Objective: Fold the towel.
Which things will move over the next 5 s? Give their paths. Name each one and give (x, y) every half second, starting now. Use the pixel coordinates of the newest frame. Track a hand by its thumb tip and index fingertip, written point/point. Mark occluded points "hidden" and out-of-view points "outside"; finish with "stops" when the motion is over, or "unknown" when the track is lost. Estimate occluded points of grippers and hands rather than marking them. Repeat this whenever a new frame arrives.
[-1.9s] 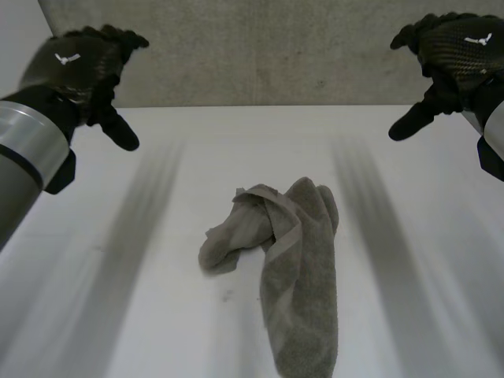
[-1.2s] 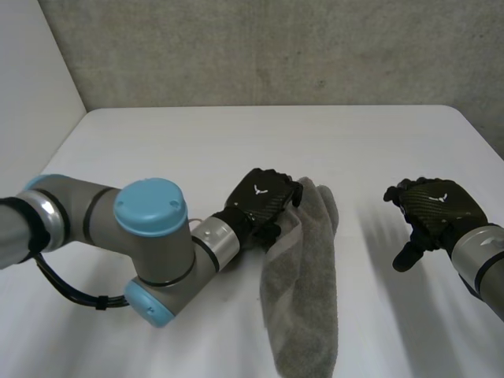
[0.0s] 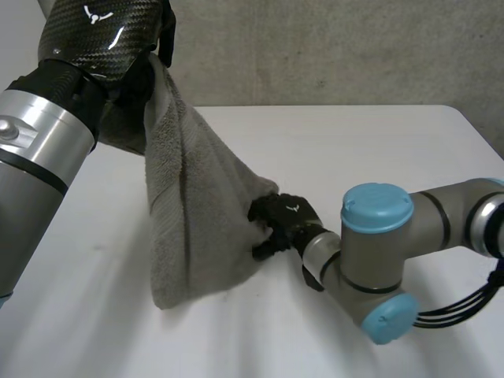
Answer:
gray towel: (197, 197) (200, 183) (259, 216) (265, 230) (264, 232) (264, 232) (265, 228) (267, 223) (265, 208) (276, 195) (284, 206)
left robot hand: (148, 80)/(165, 64) (133, 77)/(148, 60) (154, 167)/(163, 151) (146, 193)/(157, 137) (182, 273)/(204, 199) (213, 294)/(234, 232) (214, 269)/(229, 225) (196, 225)/(204, 201) (168, 200)/(175, 180) (103, 163)/(116, 147) (126, 181)/(137, 167)
right robot hand: (255, 254)/(251, 218) (285, 193)/(284, 169) (303, 177)/(297, 157) (315, 177)/(304, 125) (351, 244)/(336, 181) (357, 286)/(341, 220) (356, 294)/(341, 233) (355, 287)/(344, 234) (387, 230)/(378, 198) (427, 186)/(418, 162) (429, 183)/(422, 143)

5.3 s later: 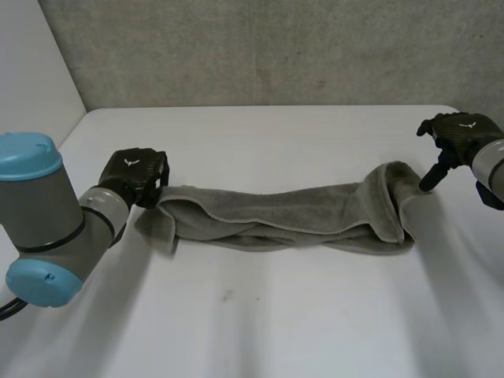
gray towel: (287, 216) (283, 211) (286, 200) (304, 168) (346, 107) (364, 99) (376, 105) (380, 117) (382, 130) (333, 158) (275, 237)
left robot hand: (154, 202)/(164, 187) (146, 183)/(156, 166) (126, 173)/(139, 157) (108, 133)/(121, 120) (92, 47)/(101, 43) (163, 100)/(175, 69) (257, 189)/(272, 120) (282, 206)/(296, 149) (291, 206)/(301, 172) (172, 145)/(183, 116) (150, 227)/(161, 208)
right robot hand: (424, 187)/(419, 134) (377, 232)/(356, 204) (415, 174)/(401, 147) (436, 104)/(427, 84) (432, 17)/(426, 14) outside outside outside outside (442, 50)/(436, 25) (386, 219)/(367, 196)

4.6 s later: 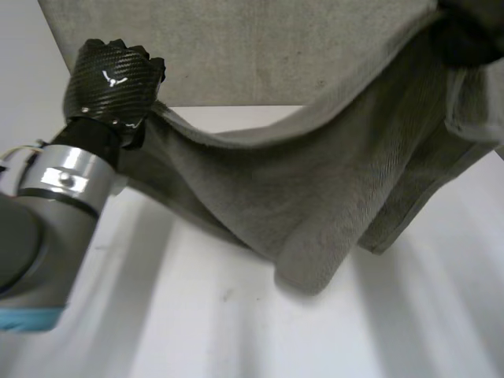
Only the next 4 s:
gray towel: (319, 165) (264, 255) (252, 39) (252, 184) (251, 191) (252, 192) (254, 194) (258, 213) (263, 232)
left robot hand: (143, 132)/(155, 102) (151, 250)/(163, 235) (93, 8)/(102, 0) (142, 209)/(153, 191) (135, 240)/(152, 203) (122, 232)/(137, 200) (108, 223)/(122, 196) (110, 233)/(124, 209) (111, 242)/(126, 222)
right robot hand: (442, 50)/(436, 25) (373, 261)/(350, 239) outside (346, 232)/(328, 208) (373, 237)/(363, 213) (370, 250)/(364, 219) (366, 262)/(365, 225) (395, 253)/(384, 221) (423, 244)/(403, 217)

